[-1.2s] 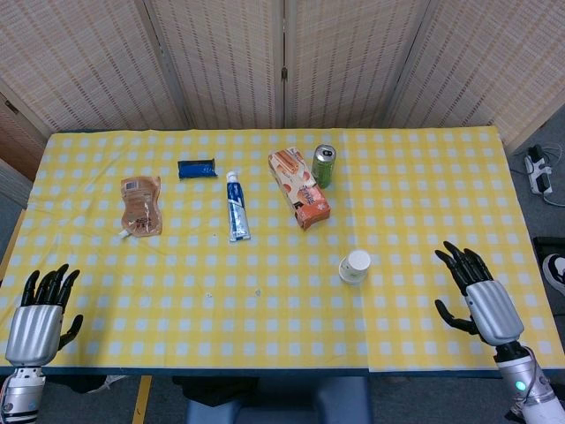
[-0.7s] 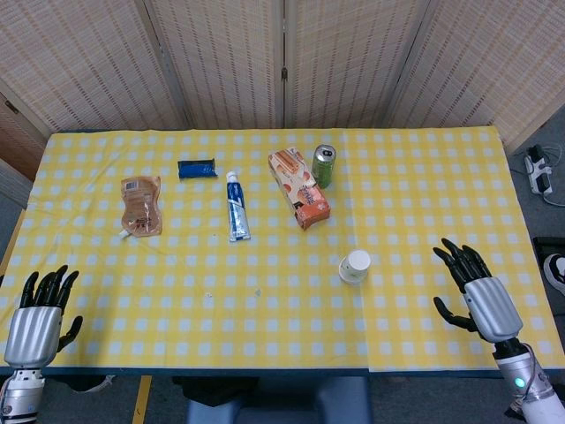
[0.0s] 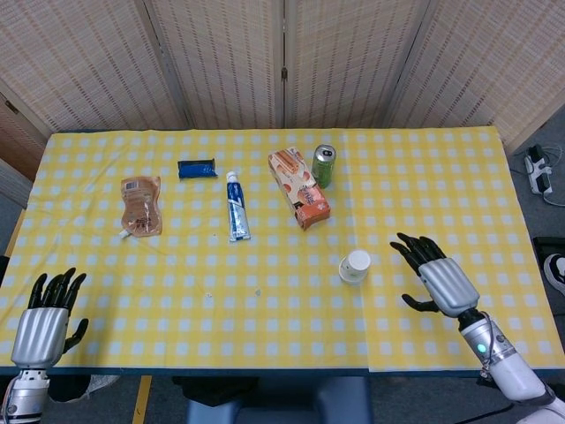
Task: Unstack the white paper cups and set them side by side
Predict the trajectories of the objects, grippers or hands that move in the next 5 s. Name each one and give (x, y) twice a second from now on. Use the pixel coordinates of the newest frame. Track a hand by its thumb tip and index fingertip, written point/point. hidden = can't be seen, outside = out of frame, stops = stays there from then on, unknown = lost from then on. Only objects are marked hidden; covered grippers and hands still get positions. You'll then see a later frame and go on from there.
white paper cup: (355, 266) (355, 266) (355, 266) (355, 266) (354, 265) (358, 261) (349, 262) (331, 264) (320, 267) stops
left robot hand: (86, 320)/(85, 275) (87, 322)/(87, 278) (87, 322)/(87, 278) (85, 322)/(85, 279) (84, 322)/(84, 279) (84, 322)/(84, 279) (84, 324)/(84, 280) (81, 326)/(81, 282) stops
right robot hand: (403, 296)/(391, 244) (383, 284)/(367, 245) (371, 276)/(356, 240) (363, 274)/(348, 244) (362, 270)/(351, 247) (366, 269)/(355, 245) (359, 270)/(346, 245) (341, 272)/(326, 248) (328, 274)/(314, 252) stops

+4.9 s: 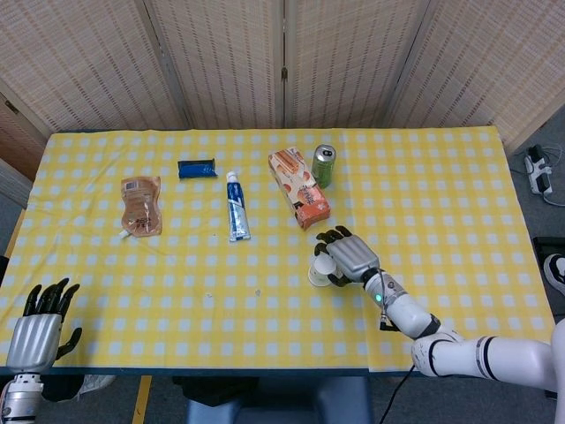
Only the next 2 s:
right robot hand: (329, 276)/(316, 254) (332, 275)/(316, 245) (357, 269)/(342, 226) (411, 281)/(405, 233) (443, 302)/(443, 253)

